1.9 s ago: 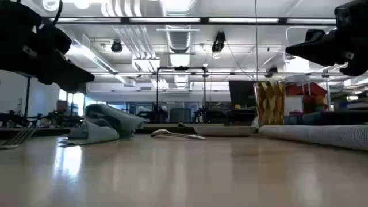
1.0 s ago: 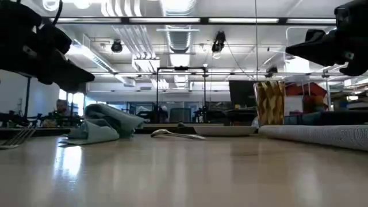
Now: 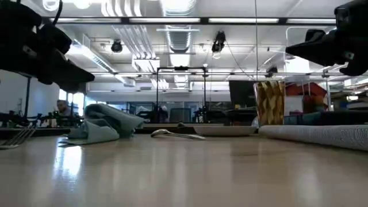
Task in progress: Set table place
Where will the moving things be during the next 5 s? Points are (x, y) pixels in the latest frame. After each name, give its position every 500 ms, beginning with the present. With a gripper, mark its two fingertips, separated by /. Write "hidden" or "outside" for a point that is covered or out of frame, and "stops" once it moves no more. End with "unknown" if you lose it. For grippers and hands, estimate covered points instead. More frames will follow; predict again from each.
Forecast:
grey woven placemat: (322, 136) (322, 136) (322, 136) (322, 136) (322, 136) (322, 136) (320, 137) (312, 141) (302, 145) stops
left gripper: (94, 78)/(92, 75) (94, 78)/(92, 75) (95, 75)/(93, 74) (135, 67)/(134, 64) (174, 58)/(175, 55) (250, 92)/(249, 89) (312, 130)/(310, 127) (276, 137)/(276, 134) (228, 112)/(228, 109) (202, 94)/(204, 91) (212, 87)/(215, 83)
right gripper: (286, 51)/(287, 48) (286, 51)/(287, 48) (286, 51)/(287, 48) (286, 51)/(287, 48) (286, 51)/(287, 48) (285, 51)/(287, 48) (285, 51)/(286, 48) (287, 52)/(288, 49) (290, 74)/(292, 71) (291, 80)/(294, 78) (300, 99)/(301, 95)

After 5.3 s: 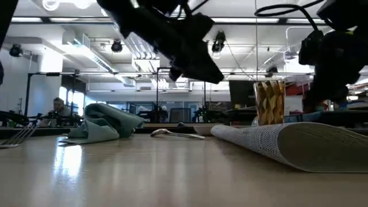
grey woven placemat: (302, 145) (302, 145) (301, 146) (294, 153) (281, 159) (281, 159) (287, 161) (278, 160) (205, 152) (202, 146) (205, 139)
left gripper: (219, 82)/(222, 78) (223, 110)/(231, 109) (225, 121)/(224, 117) (228, 124)/(230, 117) (232, 124)/(234, 117) (230, 124)/(231, 121) (230, 127)/(232, 125) (233, 120)/(235, 118) (228, 93)/(230, 90) (226, 83)/(228, 80) (224, 69)/(227, 66)
right gripper: (305, 110)/(305, 105) (317, 122)/(308, 113) (332, 134)/(319, 122) (336, 140)/(318, 121) (331, 145)/(316, 108) (331, 145)/(316, 108) (332, 145)/(316, 107) (332, 132)/(316, 98) (324, 85)/(322, 71) (312, 73)/(312, 64) (301, 71)/(300, 67)

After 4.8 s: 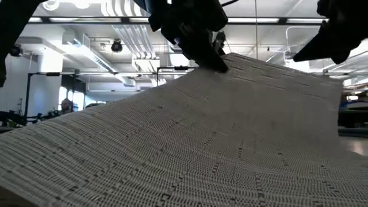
grey woven placemat: (204, 141) (207, 136) (214, 128) (219, 125) (209, 135) (198, 146) (188, 151) (170, 150) (162, 131) (154, 124) (145, 116)
left gripper: (224, 72)/(227, 69) (225, 64)/(227, 61) (231, 55)/(233, 52) (234, 60)/(236, 56) (229, 64)/(233, 58) (223, 70)/(230, 60) (224, 79)/(239, 67) (248, 99)/(275, 84) (241, 91)/(273, 77) (236, 88)/(254, 80) (231, 85)/(236, 82)
right gripper: (294, 60)/(295, 58) (311, 86)/(308, 81) (306, 83)/(305, 75) (292, 101)/(293, 96) (290, 112)/(290, 108) (285, 119)/(285, 115) (273, 117)/(273, 113) (260, 103)/(260, 99) (247, 103)/(246, 94) (248, 104)/(254, 84) (249, 106)/(261, 74)

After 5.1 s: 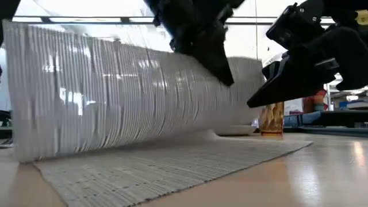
grey woven placemat: (144, 115) (138, 116) (151, 126) (164, 142) (151, 146) (162, 151) (173, 157) (185, 165) (187, 168) stops
left gripper: (230, 84)/(232, 82) (208, 77)/(211, 76) (174, 55)/(177, 54) (135, 45)/(138, 44) (119, 76)/(122, 76) (113, 92)/(115, 92) (106, 108)/(109, 107) (94, 102)/(97, 101) (144, 117)/(149, 115) (103, 151)/(109, 150) (81, 151)/(86, 149)
right gripper: (249, 106)/(263, 72) (266, 133)/(267, 95) (302, 150)/(285, 109) (351, 137)/(321, 106) (363, 121)/(336, 102) (356, 130)/(332, 104) (350, 139)/(327, 106) (356, 145)/(337, 103) (352, 144)/(328, 101) (338, 147)/(324, 144) (353, 145)/(335, 146)

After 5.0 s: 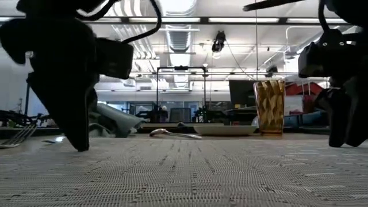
light teal cloth napkin: (106, 122) (106, 122) (106, 123) (106, 124) (111, 120) (121, 112) (122, 114) (122, 117) (122, 116) (120, 111) (116, 104)
left gripper: (81, 151)/(86, 149) (108, 75)/(111, 73) (69, 108)/(75, 106) (72, 130)/(81, 126) (94, 106)/(98, 104) (125, 63)/(128, 61) (129, 61)/(132, 59) (130, 62)/(133, 60) (131, 61)/(133, 58) (129, 48)/(131, 46) (130, 28)/(132, 25)
right gripper: (353, 145)/(335, 146) (298, 110)/(288, 83) (259, 116)/(261, 106) (257, 133)/(254, 129) (236, 112)/(232, 106) (181, 70)/(177, 58) (136, 92)/(123, 80) (111, 107)/(98, 98) (114, 96)/(109, 92) (141, 60)/(137, 58) (181, 34)/(179, 31)

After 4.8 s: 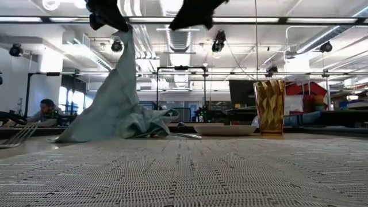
light teal cloth napkin: (117, 105) (116, 103) (117, 105) (117, 105) (117, 104) (119, 105) (124, 102) (141, 89) (156, 95) (161, 101) (155, 103)
left gripper: (125, 32)/(128, 29) (136, 22)/(139, 20) (139, 28)/(142, 25) (140, 26)/(143, 23) (142, 24)/(144, 21) (143, 22)/(146, 19) (143, 18)/(145, 16) (142, 16)/(145, 14) (144, 19)/(147, 16) (145, 22)/(148, 19) (144, 25)/(147, 22)
right gripper: (173, 29)/(170, 27) (194, 40)/(192, 38) (156, 72)/(148, 66) (140, 80)/(128, 68) (123, 87)/(108, 70) (118, 99)/(106, 89) (129, 76)/(124, 73) (167, 44)/(164, 42) (203, 60)/(200, 55) (223, 80)/(218, 72) (214, 107)/(209, 99)

